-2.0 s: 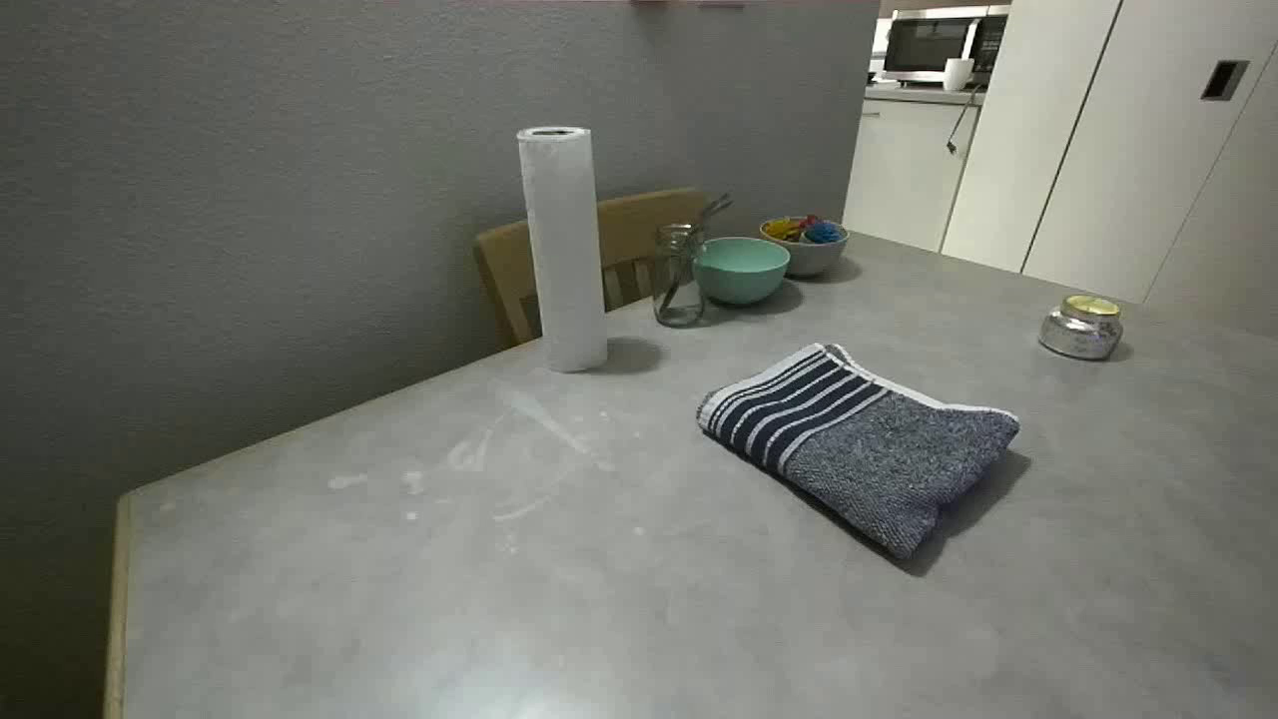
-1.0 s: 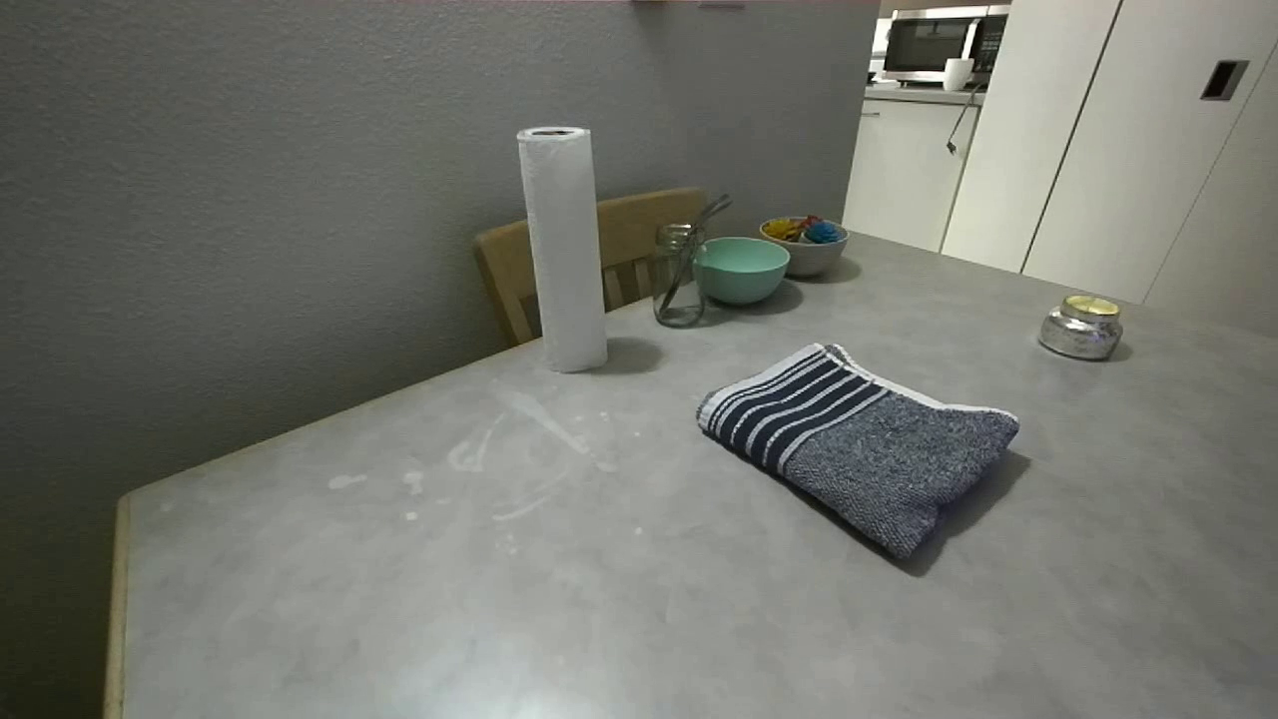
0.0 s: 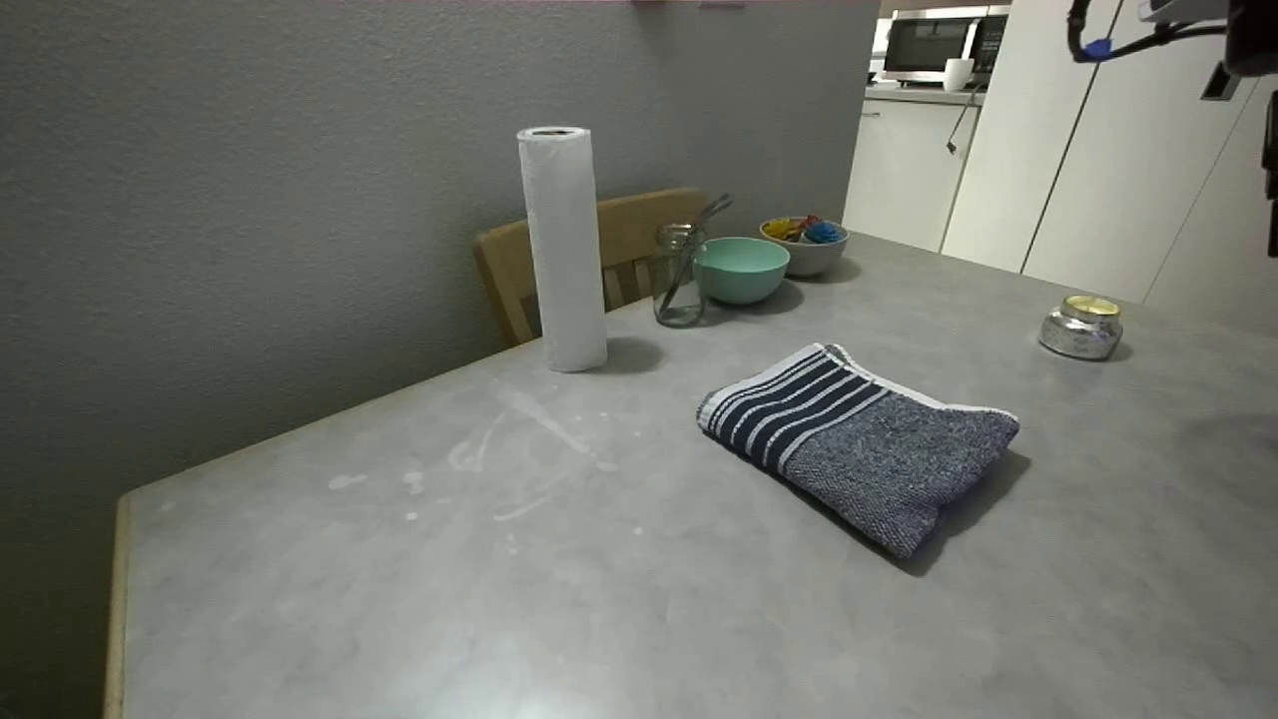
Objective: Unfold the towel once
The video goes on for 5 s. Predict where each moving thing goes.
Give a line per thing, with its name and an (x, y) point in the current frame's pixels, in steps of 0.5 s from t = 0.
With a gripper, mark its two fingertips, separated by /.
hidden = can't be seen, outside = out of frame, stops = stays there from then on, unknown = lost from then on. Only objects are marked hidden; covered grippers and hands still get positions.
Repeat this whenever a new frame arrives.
gripper: outside (1179, 336)/(1118, 336) (1118, 372)/(1050, 376) (1075, 387)/(1013, 386) (1091, 421)/(1039, 416) (1053, 451)/(1016, 446) (1047, 450)/(1011, 445) (1048, 450)/(1013, 447) (1032, 440)/(998, 441) (1012, 430)/(979, 432) (1016, 444)/(980, 443)

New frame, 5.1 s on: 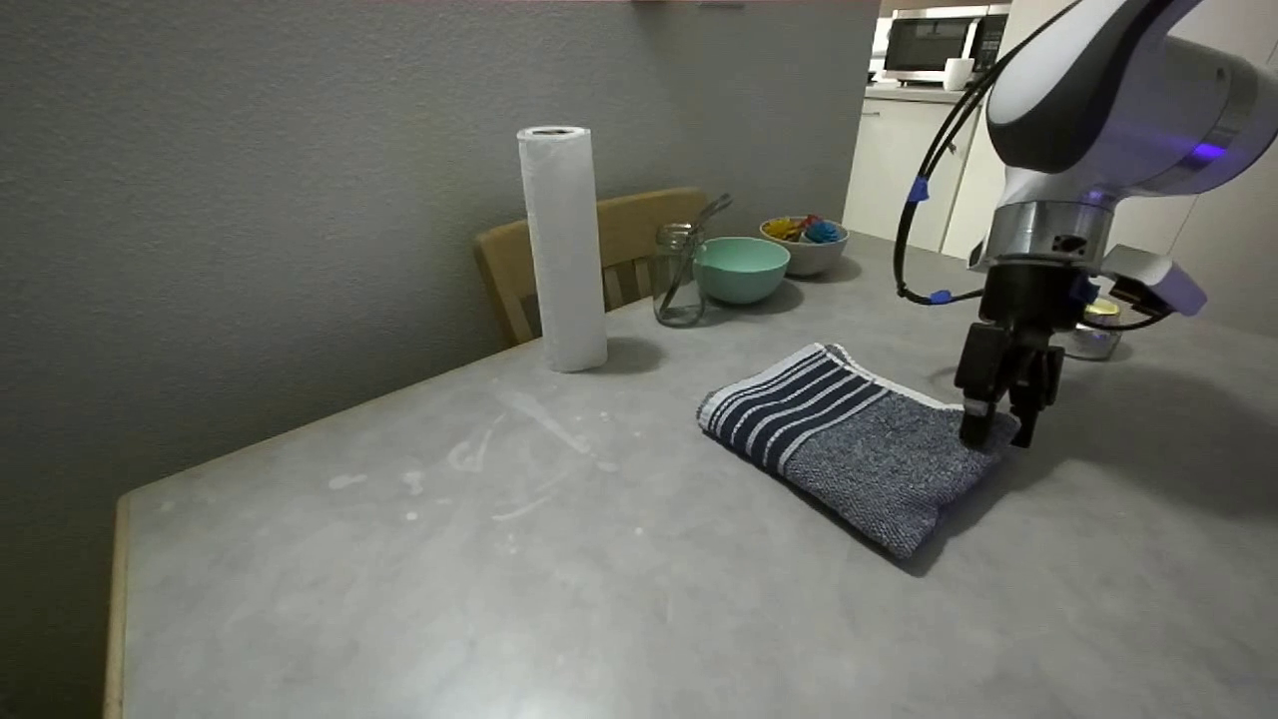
gripper: (1016, 445)/(979, 444) (1001, 441)/(965, 439) (997, 445)/(959, 445) (995, 435)/(956, 441) (994, 428)/(956, 434) (1002, 438)/(965, 443) (993, 451)/(975, 453) (985, 453)/(984, 453) (1000, 433)/(998, 434) (980, 396)/(980, 398) (881, 384)/(881, 387)

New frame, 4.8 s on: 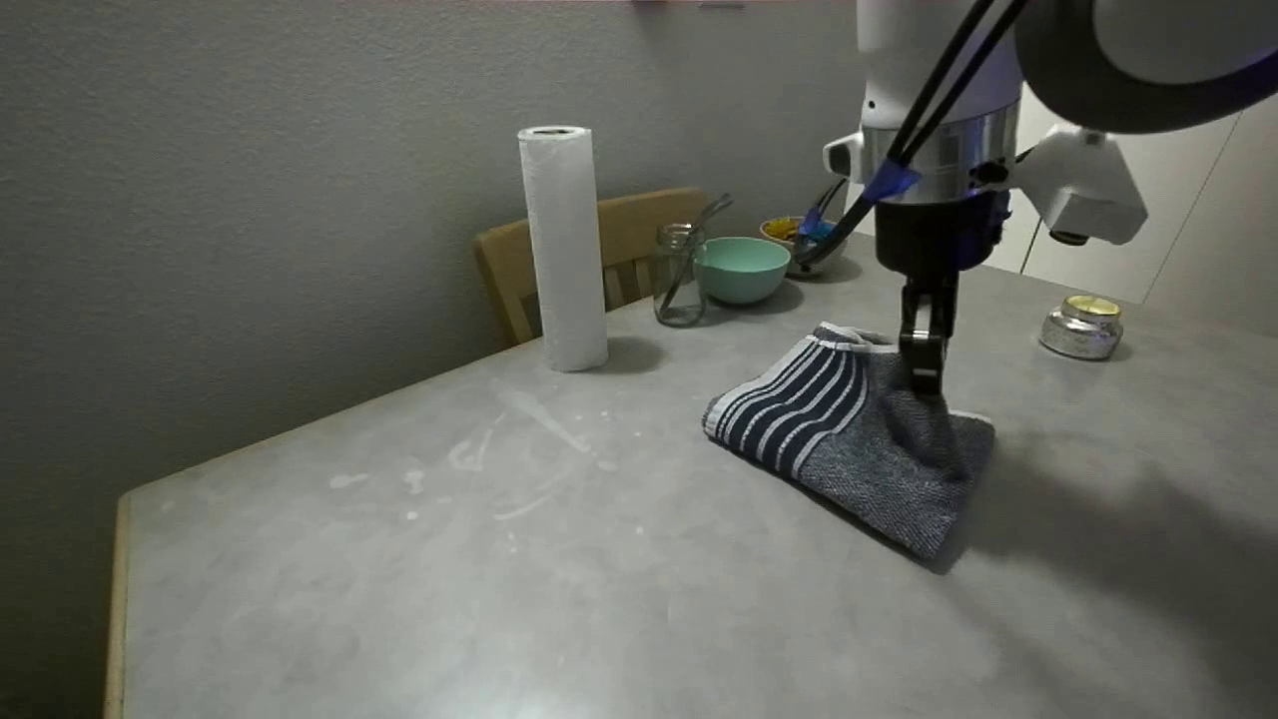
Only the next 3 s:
blue striped towel: (861, 435) (855, 447) (846, 462) (829, 509) (811, 557) stops
gripper: (926, 385)/(925, 388) (844, 411)/(845, 413) (837, 467)/(839, 469) (915, 545)/(921, 547) (974, 595)/(1024, 602) (884, 528)/(998, 550) (858, 370)/(943, 404)

